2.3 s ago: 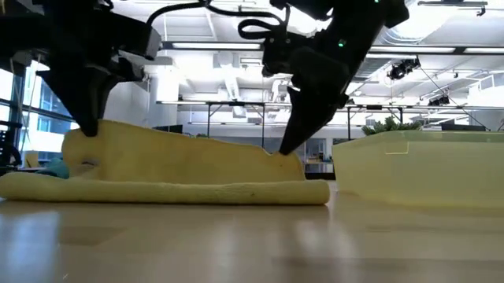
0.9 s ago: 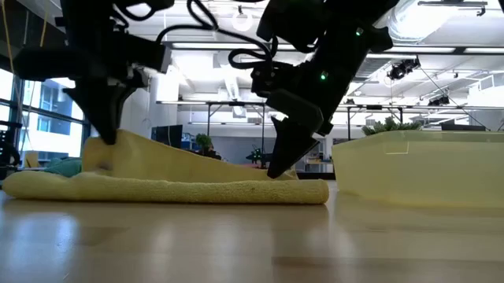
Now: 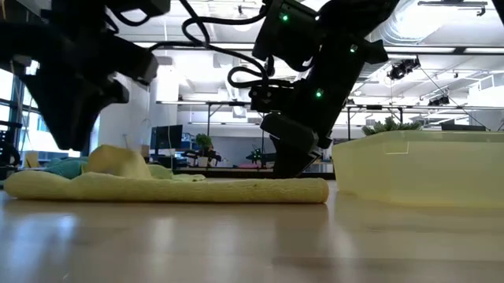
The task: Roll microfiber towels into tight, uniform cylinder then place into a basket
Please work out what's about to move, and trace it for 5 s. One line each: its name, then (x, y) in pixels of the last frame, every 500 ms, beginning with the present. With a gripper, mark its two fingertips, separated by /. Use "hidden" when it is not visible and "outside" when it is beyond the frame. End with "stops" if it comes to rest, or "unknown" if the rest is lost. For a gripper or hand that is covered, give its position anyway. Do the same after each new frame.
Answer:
yellow microfiber towel: (159, 185) (159, 185) (159, 185) (157, 186) (150, 187) (155, 189) (162, 191) (158, 192) (146, 196) (144, 200) (150, 201)
robot's left gripper: (75, 134)/(64, 132) (109, 128)/(102, 127) (52, 156)/(43, 155) (42, 130)/(28, 125) (58, 176)/(53, 180) (46, 166)/(39, 167) (115, 147)/(114, 150) (105, 167)/(102, 172) (49, 178)/(45, 180) (103, 147)/(97, 142) (137, 139)/(132, 136)
robot's right gripper: (277, 196)/(280, 194) (279, 198)/(282, 196) (279, 198)/(282, 196) (278, 197)/(281, 195) (278, 197)/(281, 195) (277, 196)/(280, 194) (281, 184)/(284, 183) (294, 190)/(297, 190) (285, 198)/(287, 196) (270, 183)/(271, 179) (251, 158)/(256, 158)

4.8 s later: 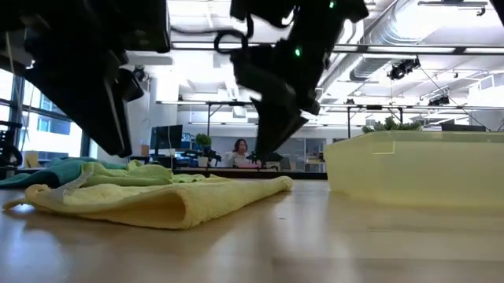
yellow microfiber towel: (150, 200) (150, 201) (208, 201) (237, 199) (240, 199) (192, 198) (175, 197) (173, 197) (176, 198) (187, 199) (193, 201)
robot's left gripper: (129, 136)/(122, 133) (134, 155)/(129, 155) (122, 175)/(117, 170) (152, 113)/(146, 101) (189, 148)/(189, 148) (143, 174)/(141, 180) (103, 121)/(88, 118) (82, 144)/(34, 154) (120, 173)/(77, 194) (109, 187)/(89, 197) (98, 161)/(74, 167)
robot's right gripper: (256, 155)/(260, 154) (267, 178)/(273, 178) (272, 185)/(275, 183) (281, 155)/(282, 153) (282, 134)/(283, 132) (274, 152)/(275, 150) (275, 170)/(272, 165) (297, 186)/(269, 166) (279, 178)/(251, 157) (287, 225)/(259, 201) (296, 170)/(273, 156)

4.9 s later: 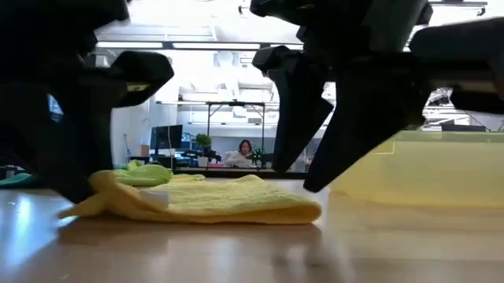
yellow microfiber towel: (194, 200) (191, 202) (190, 203) (191, 203) (189, 202) (186, 201) (181, 200) (173, 200) (162, 184) (150, 168) (143, 178)
robot's left gripper: (105, 173)/(90, 179) (82, 151)/(25, 163) (111, 174)/(63, 193) (131, 151)/(88, 171) (92, 159)/(38, 179) (104, 168)/(54, 190) (103, 177)/(58, 193) (66, 183)/(63, 184) (46, 181)/(44, 182) (43, 138)/(41, 138) (33, 152)/(32, 152)
robot's right gripper: (301, 184)/(275, 167) (335, 194)/(299, 178) (327, 222)/(290, 196) (320, 220)/(281, 192) (307, 220)/(270, 192) (300, 217)/(263, 189) (290, 213)/(263, 191) (284, 206)/(283, 205) (267, 207)/(267, 207) (265, 172)/(265, 172) (249, 176)/(249, 176)

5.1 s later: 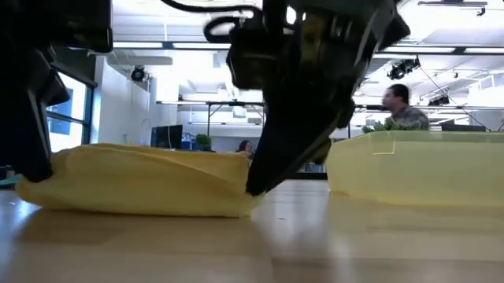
yellow microfiber towel: (142, 181) (142, 191) (149, 187) (154, 187) (155, 191) stops
robot's left gripper: (38, 154)/(37, 154) (40, 183)/(40, 183) (55, 185)/(55, 185) (64, 185)/(64, 185) (67, 185)/(67, 185) (74, 180)/(73, 180) (53, 126)/(31, 118) (119, 149)/(107, 152) (72, 167)/(59, 174) (103, 121)/(82, 122) (119, 152)/(90, 162)
robot's right gripper: (248, 191)/(248, 191) (245, 201)/(245, 201) (242, 107)/(239, 121) (216, 146)/(212, 158) (221, 184)/(221, 185) (240, 201)/(237, 199) (247, 206)/(243, 203) stops

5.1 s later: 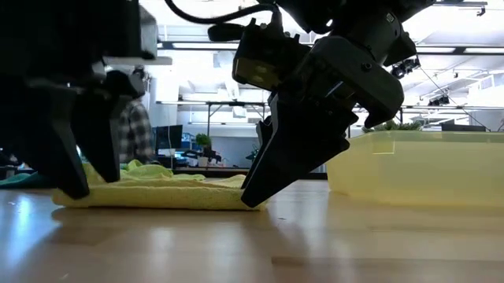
yellow microfiber towel: (157, 193) (160, 193) (163, 193) (165, 193) (161, 192) (146, 188) (142, 184) (153, 186) (157, 187) (158, 190) (153, 191)
robot's left gripper: (113, 163)/(85, 174) (104, 182)/(94, 187) (86, 194)/(84, 195) (89, 197)/(88, 197) (83, 193)/(81, 193) (45, 124)/(18, 117) (98, 83)/(76, 80) (102, 132)/(83, 136) (122, 147)/(103, 154) (103, 172)/(87, 178) (61, 200)/(60, 200)
robot's right gripper: (245, 205)/(241, 203) (245, 204)/(242, 202) (253, 151)/(241, 148) (240, 213)/(232, 190) (246, 225)/(245, 224) (233, 222)/(233, 222) (216, 181)/(216, 181) (230, 210)/(230, 210) (230, 211)/(230, 211) (230, 211)/(230, 211) (229, 158)/(229, 171)

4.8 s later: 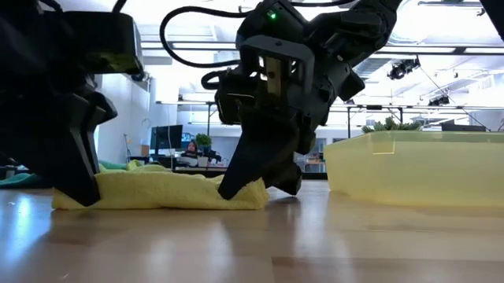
yellow microfiber towel: (158, 191) (145, 190) (138, 187) (138, 185) (136, 186) (135, 186) (130, 186) (151, 184) (157, 184) stops
robot's left gripper: (84, 196)/(83, 196) (41, 200)/(41, 200) (73, 178)/(73, 177) (59, 189)/(59, 189) (59, 190)/(59, 190) (58, 190)/(58, 189) (47, 183)/(46, 172) (33, 180)/(29, 167) (29, 11)/outside (97, 81)/(48, 49) (114, 156)/(75, 159)
robot's right gripper: (225, 201)/(227, 206) (255, 113)/(239, 119) (255, 116)/(242, 109) (223, 151)/(216, 144) (229, 189)/(214, 173) (222, 186)/(219, 182) (223, 185)/(223, 185) (237, 195)/(237, 195) stops

